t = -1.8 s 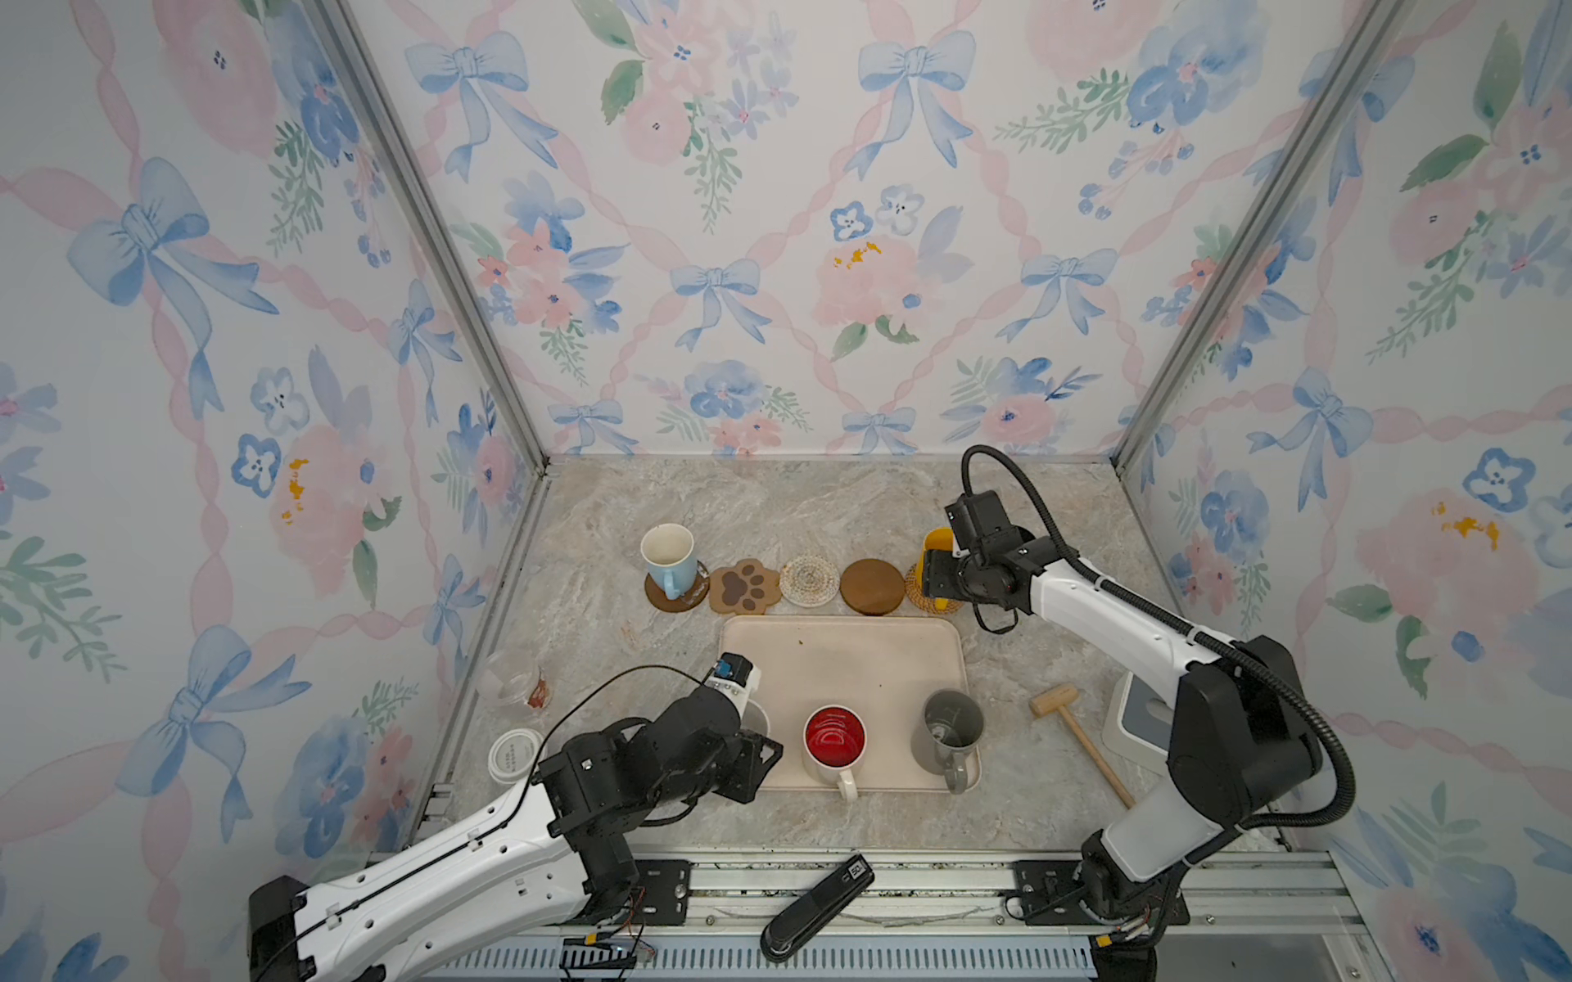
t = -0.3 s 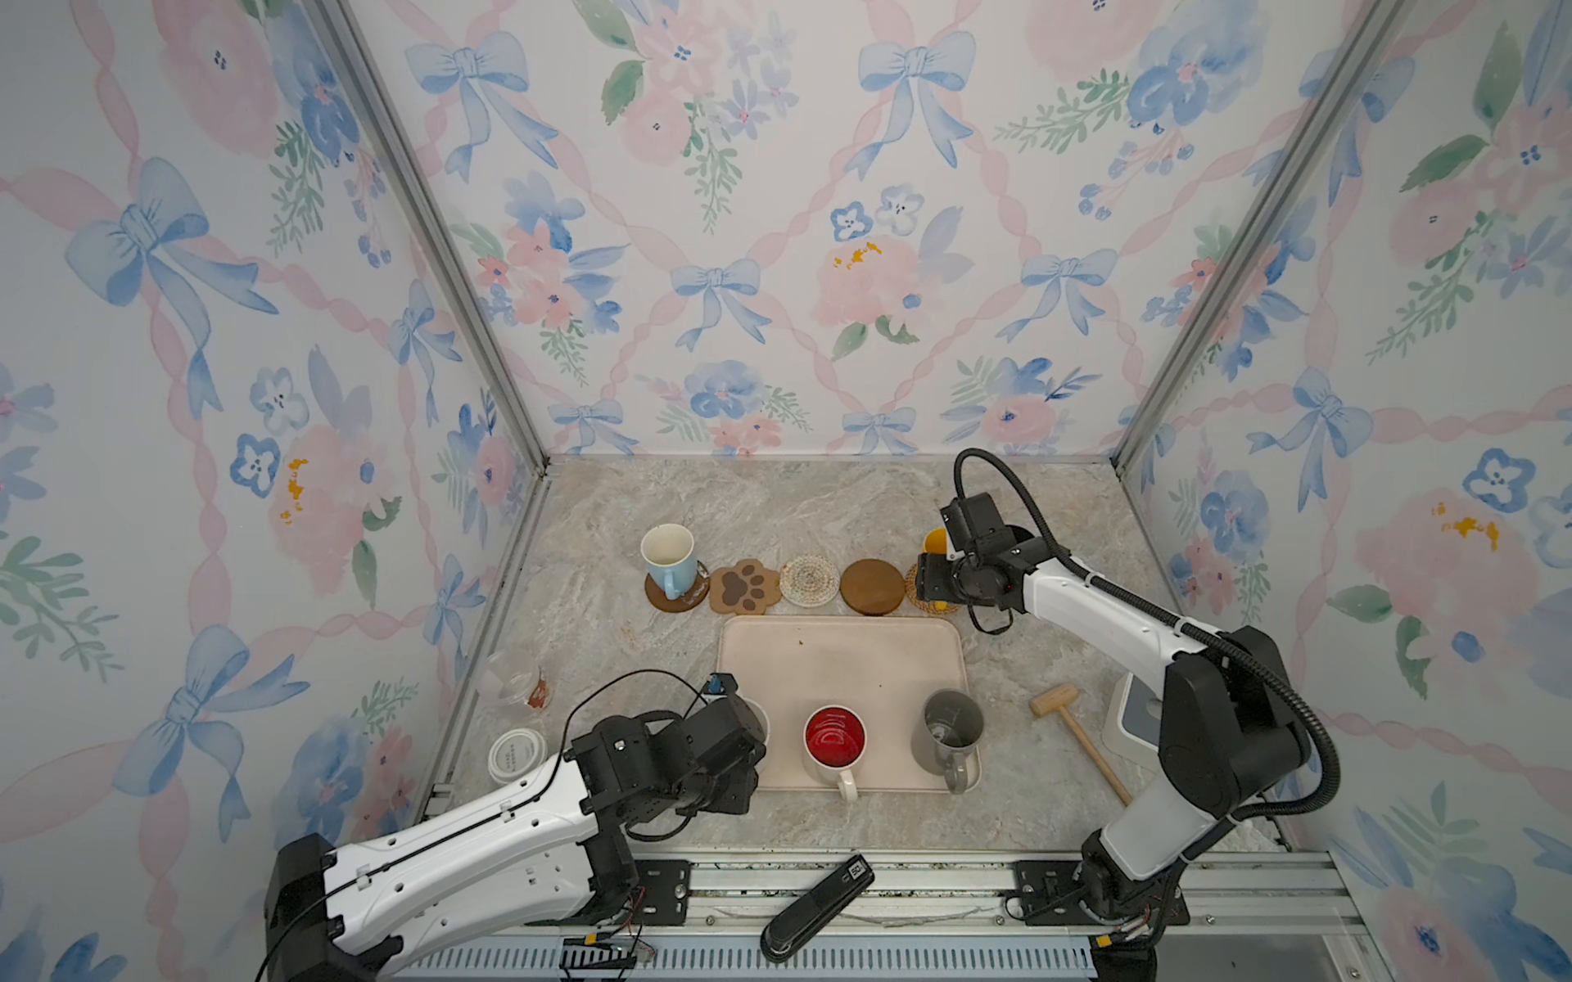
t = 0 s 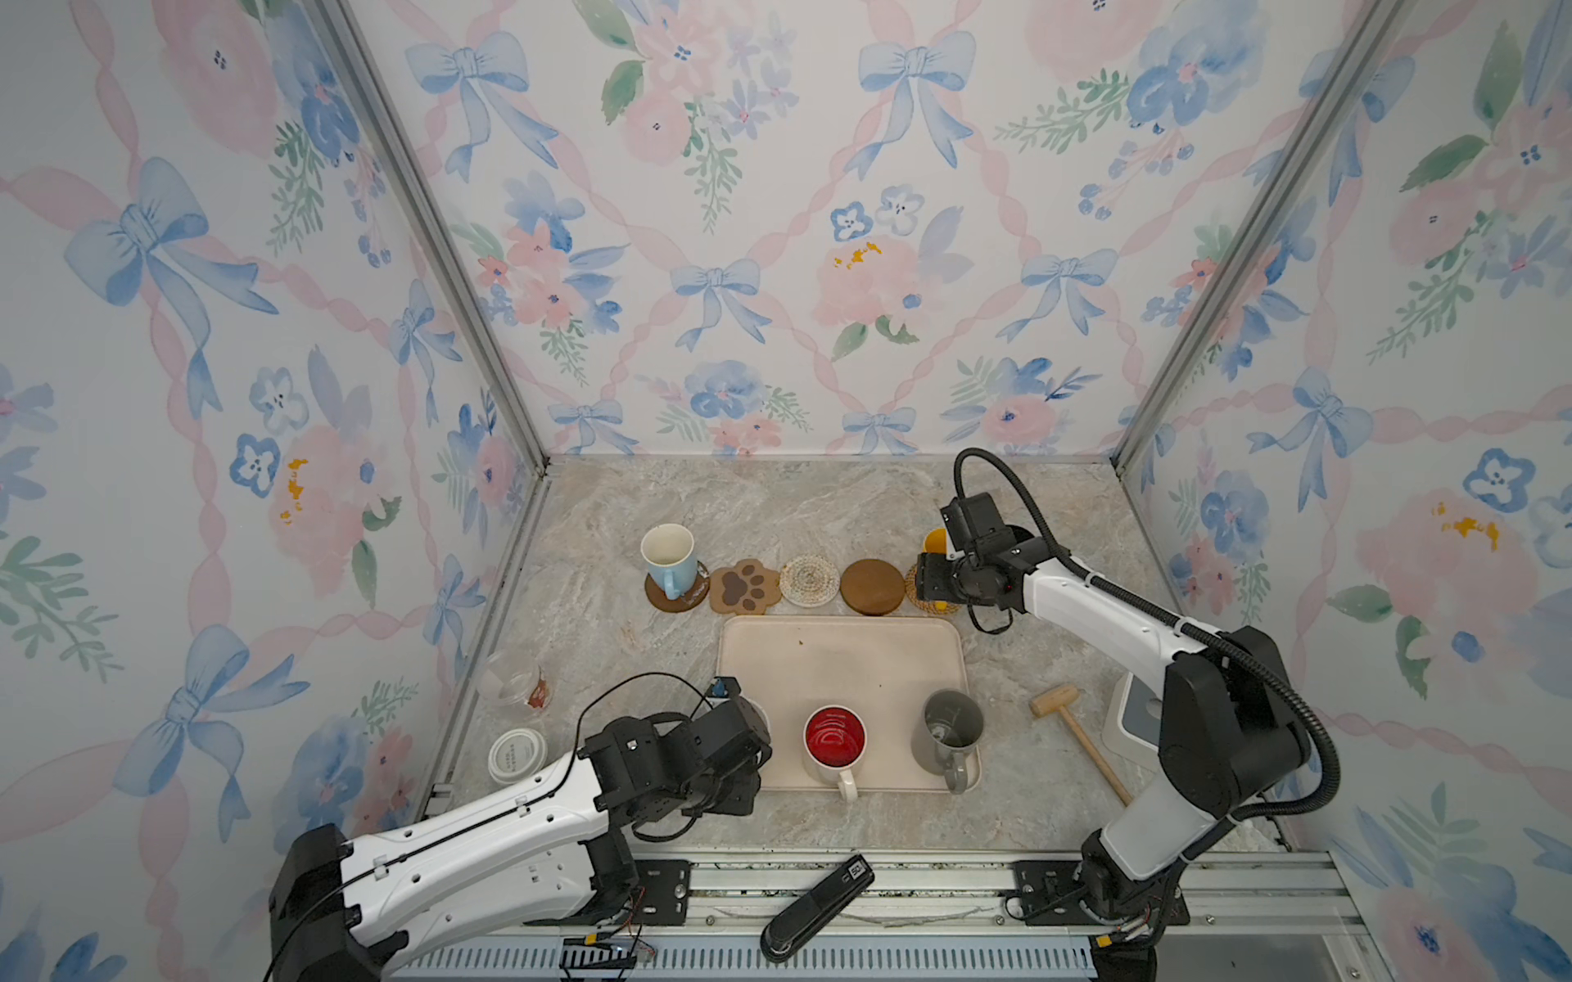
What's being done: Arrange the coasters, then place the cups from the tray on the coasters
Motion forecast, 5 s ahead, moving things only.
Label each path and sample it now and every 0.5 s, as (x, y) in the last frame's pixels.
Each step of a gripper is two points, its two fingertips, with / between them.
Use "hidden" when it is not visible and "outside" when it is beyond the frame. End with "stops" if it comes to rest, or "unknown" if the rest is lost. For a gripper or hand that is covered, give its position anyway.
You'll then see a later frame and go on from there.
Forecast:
white mug: (739, 736) hidden hidden hidden hidden hidden hidden (749, 592) (744, 579) stops
robot's left gripper: (730, 785)/(755, 786) (727, 781)/(744, 781) (728, 772)/(737, 772) (730, 767)/(740, 767) (729, 757)/(736, 757) (732, 724)/(739, 724) (735, 689)/(742, 689) (738, 639)/(745, 639) (738, 607)/(744, 607) (730, 595)/(736, 595) (733, 586)/(739, 586)

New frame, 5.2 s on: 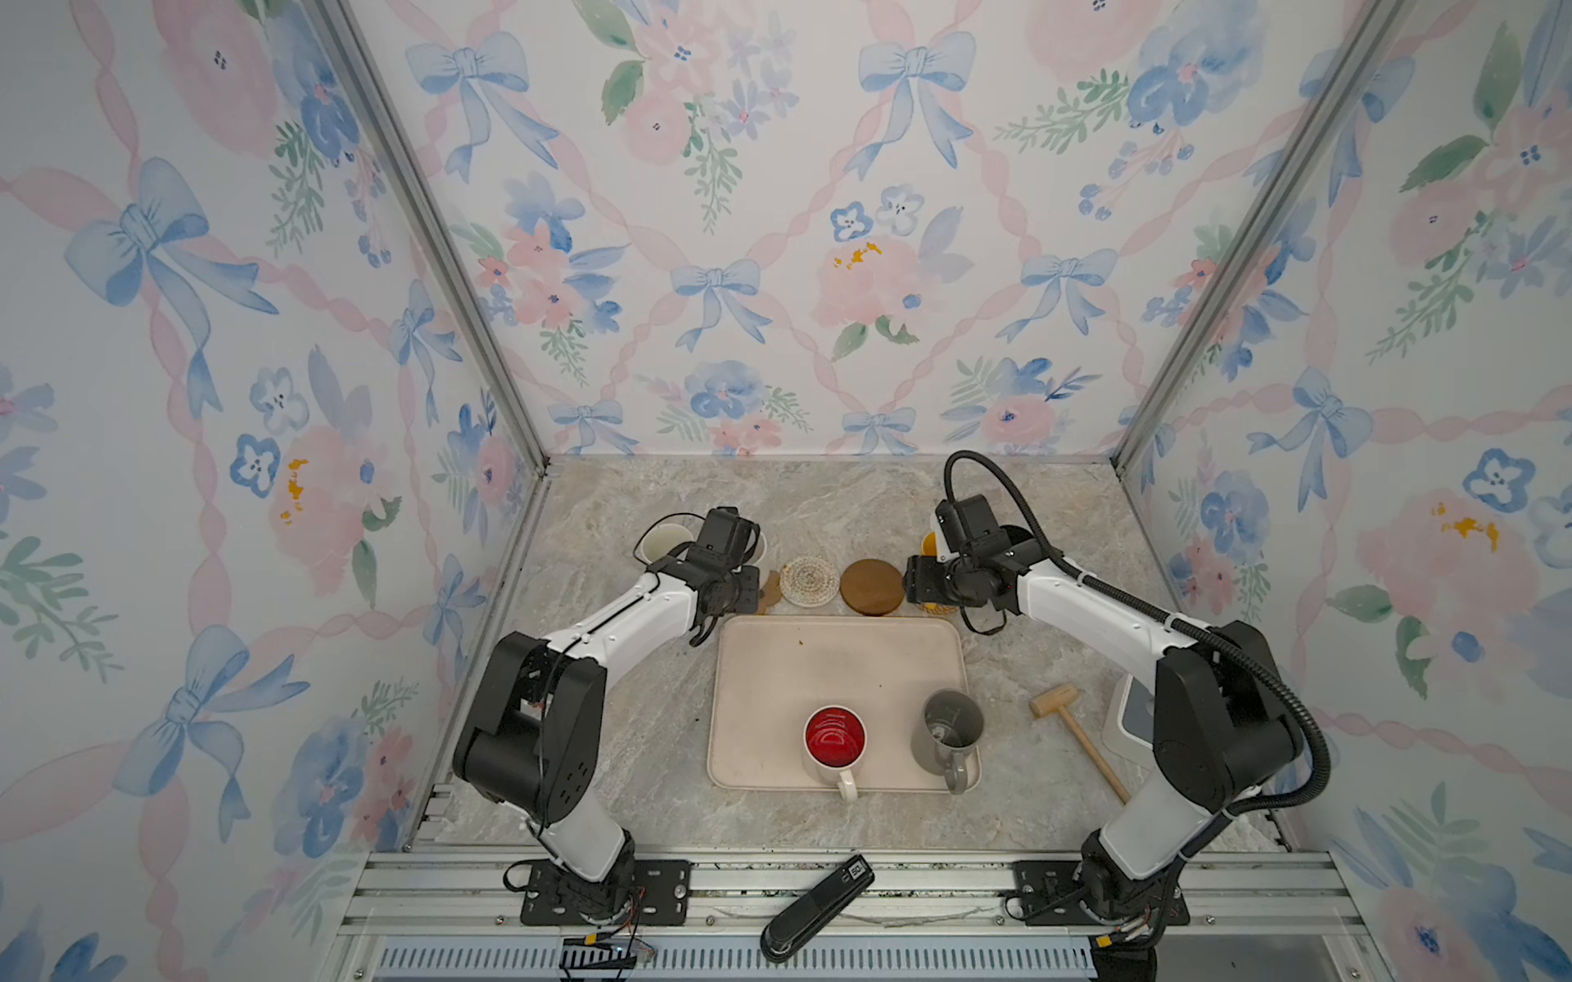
robot's left gripper: (734, 588)/(740, 588) (735, 594)/(741, 594) (737, 594)/(742, 594) (737, 594)/(743, 594) (737, 593)/(750, 593) (745, 573)/(766, 574) (779, 563)/(802, 564) (785, 575)/(807, 576) stops
robot's right gripper: (902, 584)/(940, 586) (902, 585)/(940, 587) (900, 586)/(938, 588) (900, 587)/(938, 589) (900, 587)/(938, 589) (898, 587)/(935, 589) (902, 573)/(943, 571) (939, 625)/(984, 613) (945, 728)/(984, 704) (953, 773)/(984, 756) (938, 777)/(968, 763)

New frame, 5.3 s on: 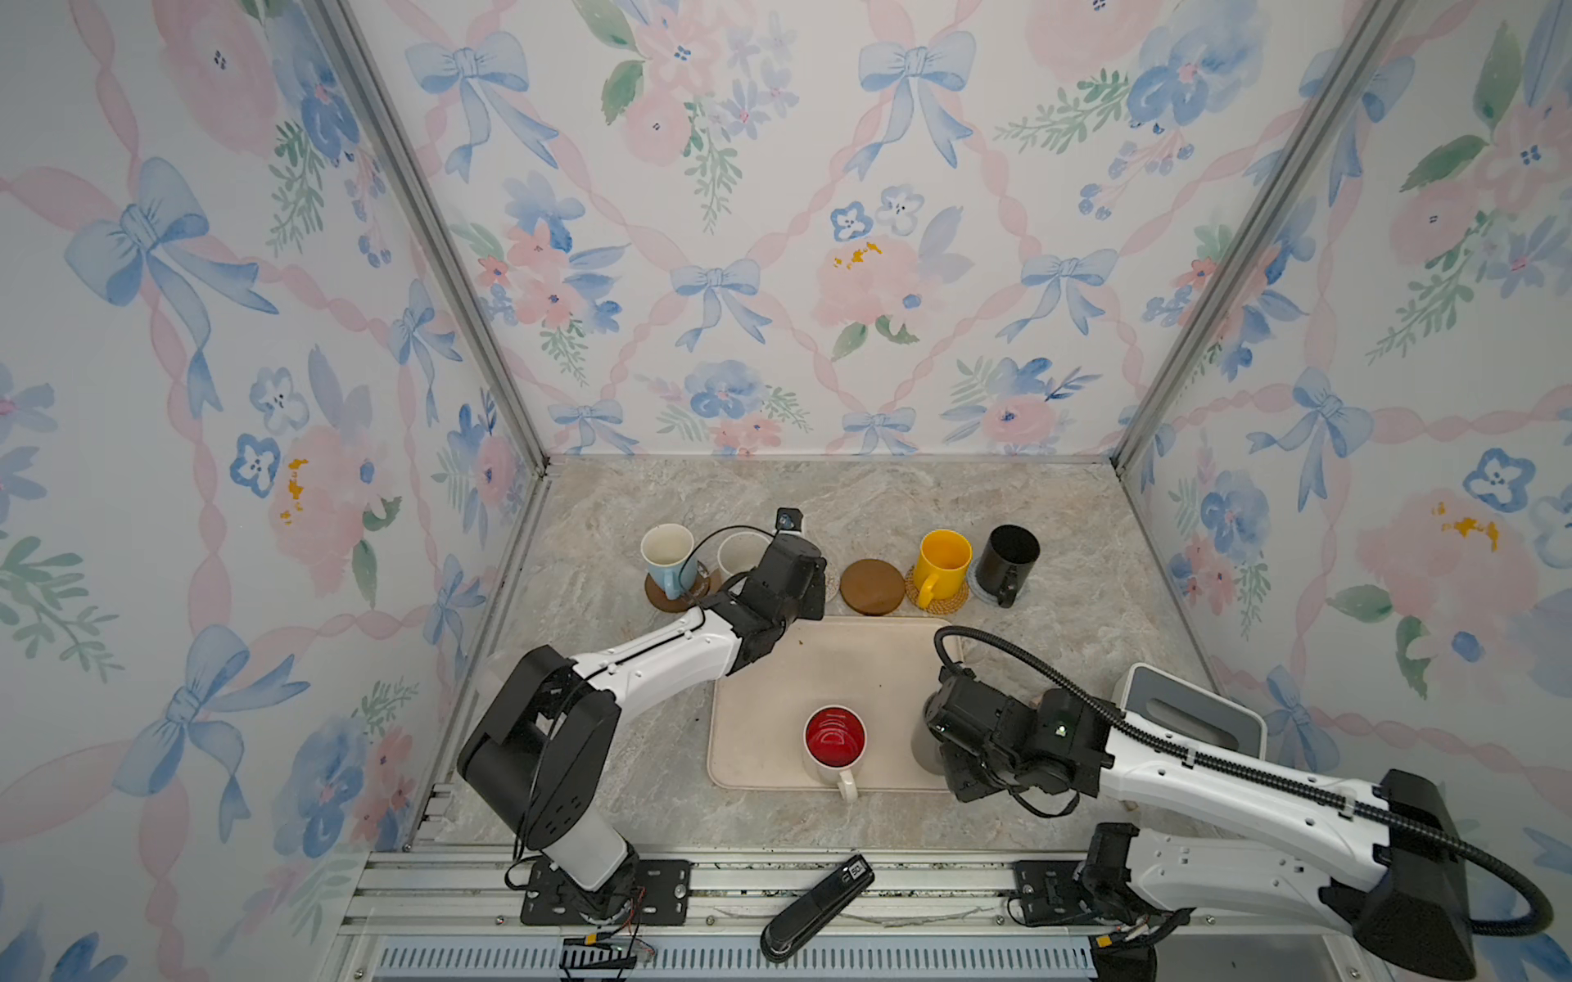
gray mug: (948, 734) (947, 732) (946, 730) (943, 727) (943, 724) (943, 719) (922, 665) (901, 613) (889, 581) (883, 565) (881, 565)
robot's right gripper: (948, 770)/(973, 762) (946, 766)/(970, 760) (947, 763)/(966, 758) (945, 763)/(964, 758) (950, 759)/(957, 757) (952, 751)/(959, 750) (944, 721)/(951, 719) (908, 640)/(915, 638) (894, 608)/(900, 605) (884, 594)/(890, 592) (883, 591)/(889, 589)

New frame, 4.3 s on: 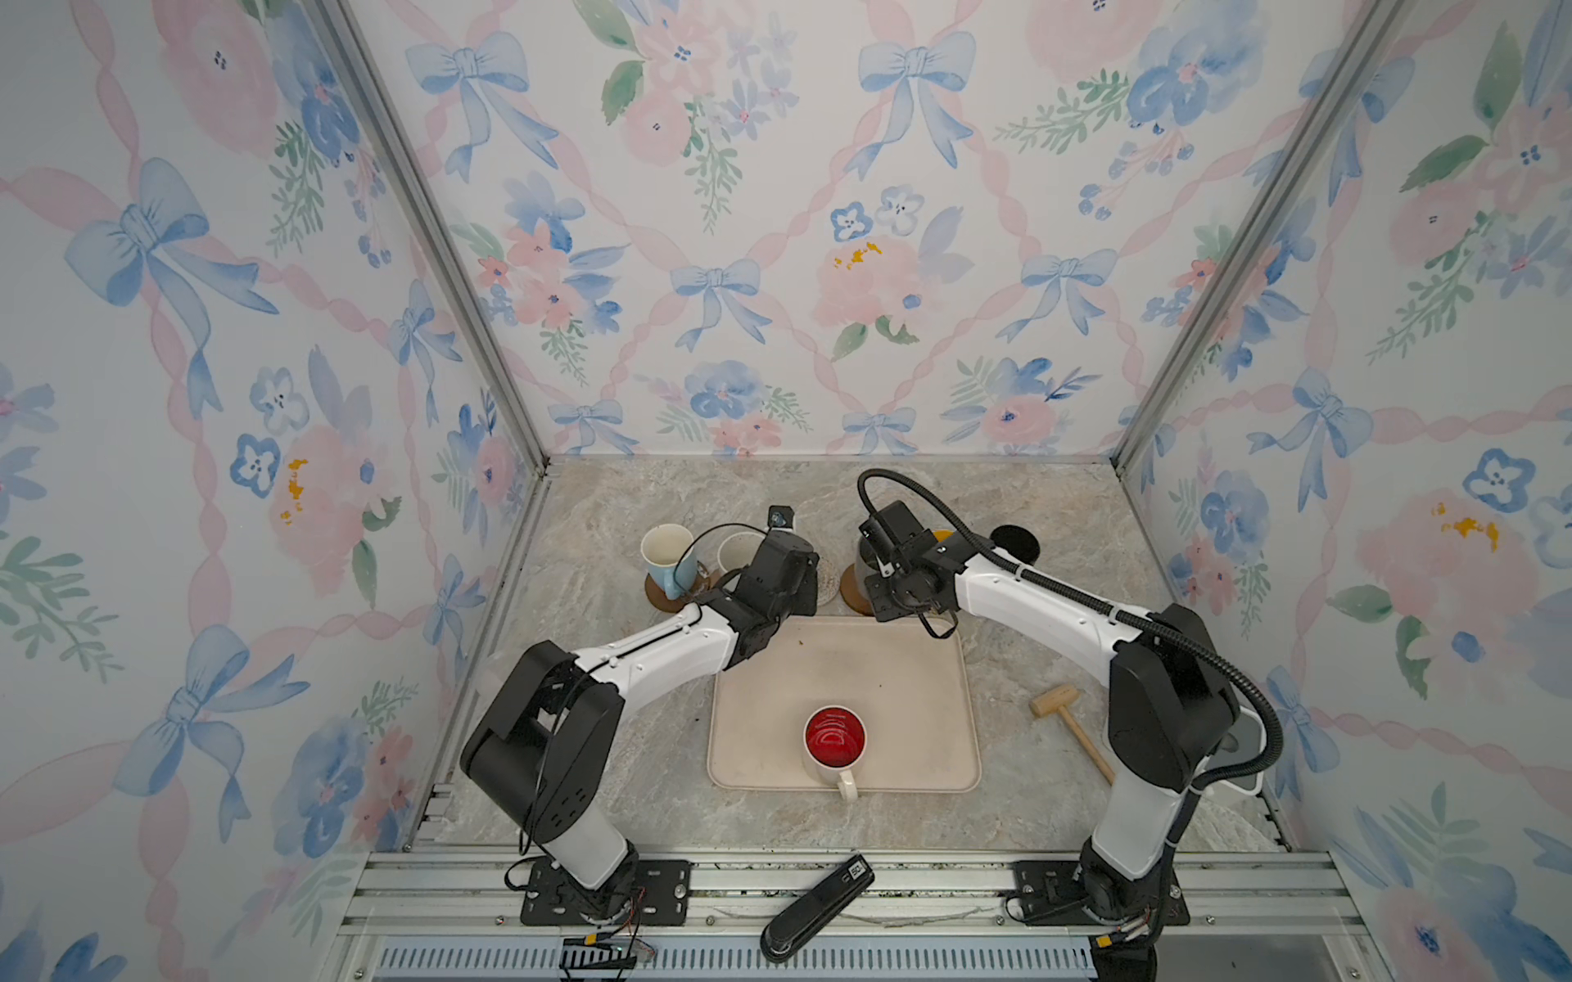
robot's left gripper: (785, 571)/(808, 573) (784, 572)/(807, 573) (784, 572)/(807, 574) (785, 573)/(807, 574) (784, 572)/(807, 574) (783, 572)/(806, 573) (784, 572)/(806, 573) (783, 573)/(806, 574) (783, 574)/(805, 576) (804, 597)/(827, 601) (821, 661)/(837, 665)
robot's right gripper: (888, 596)/(894, 594) (883, 588)/(889, 587) (882, 595)/(888, 594) (881, 593)/(887, 591) (883, 595)/(889, 593) (883, 595)/(889, 593) (875, 590)/(892, 587) (870, 590)/(898, 585) (881, 575)/(915, 570) (887, 544)/(924, 543) (879, 556)/(914, 555)

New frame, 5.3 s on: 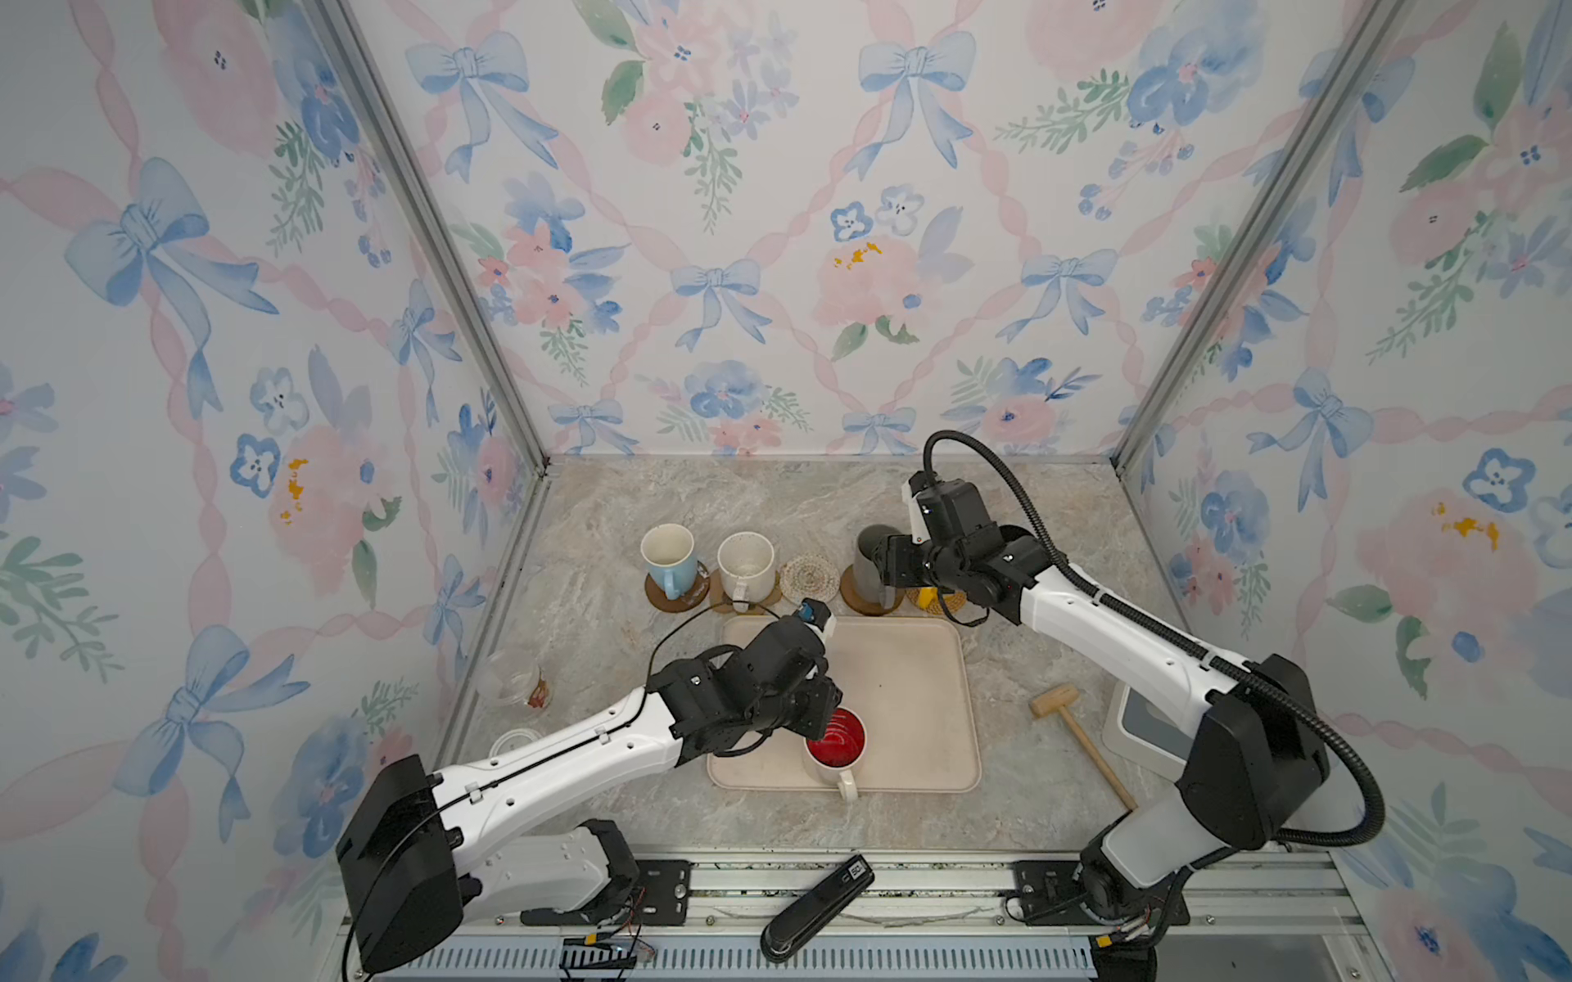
robot's left gripper: (823, 693)/(837, 698) (831, 750)/(846, 756) (837, 780)/(856, 787) (837, 789)/(859, 795) (829, 777)/(852, 782) (817, 755)/(839, 758) (814, 750)/(834, 753) (808, 739)/(826, 742) (810, 729)/(827, 732) stops

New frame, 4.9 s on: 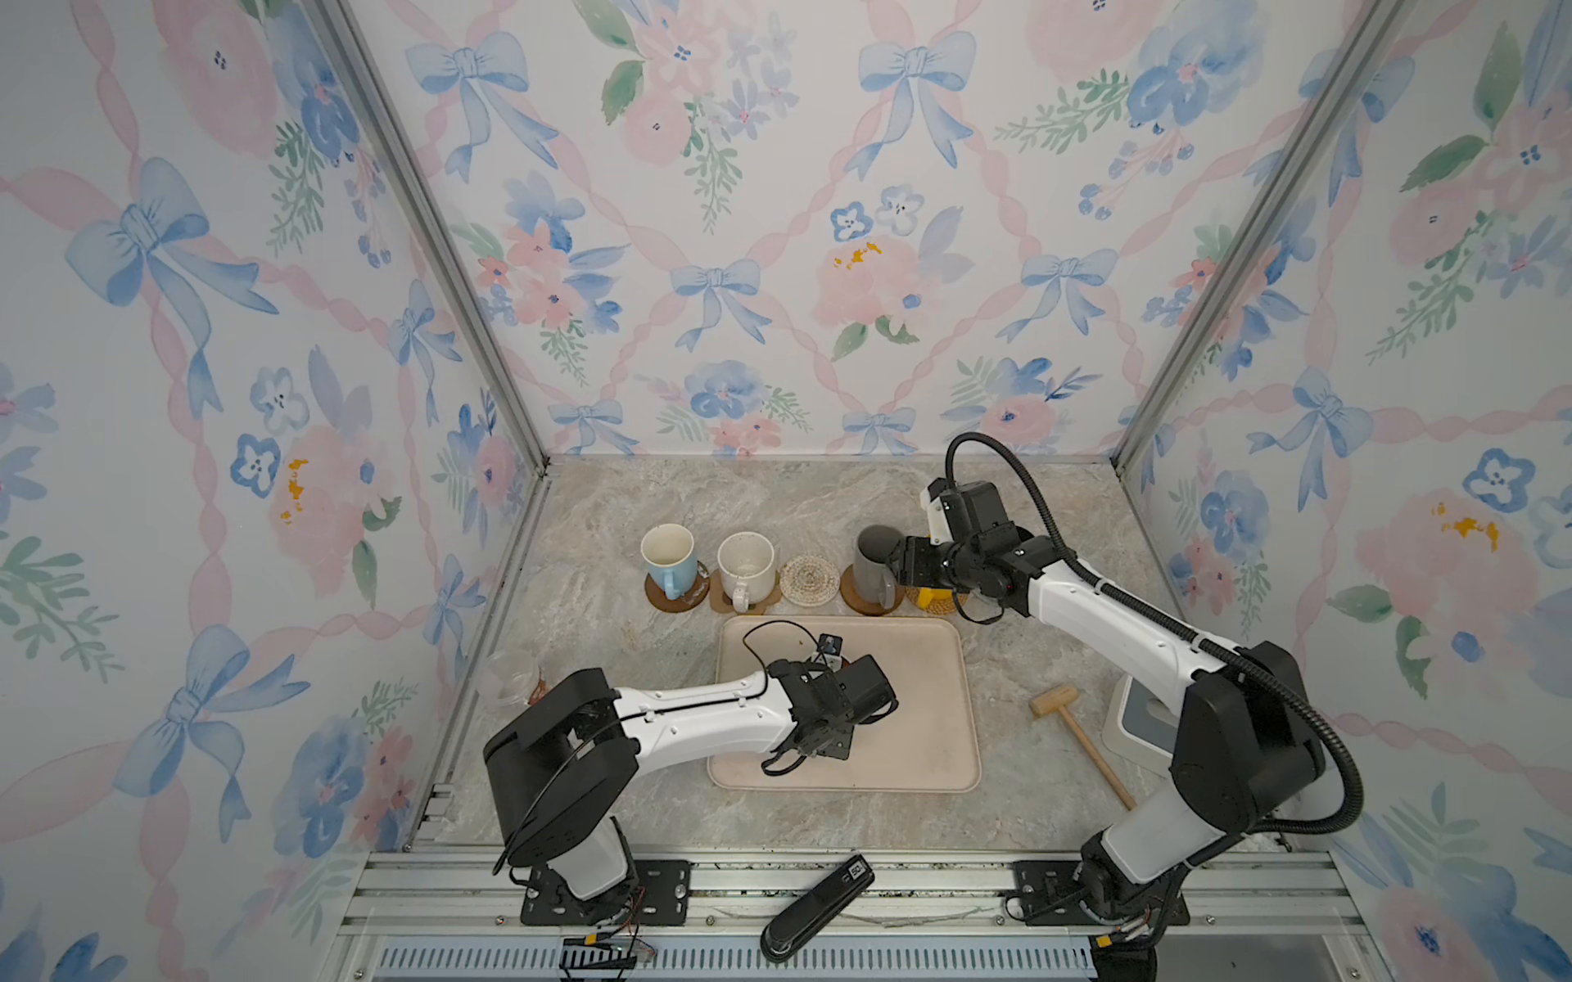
robot's left gripper: (814, 727)/(818, 728) (823, 714)/(827, 715) (812, 671)/(817, 672) (808, 618)/(812, 619) (806, 595)/(810, 596) (804, 588)/(808, 589) (801, 589)/(805, 589) (803, 592)/(807, 593) (797, 591)/(813, 593) (792, 587)/(819, 590) (802, 559)/(832, 564)

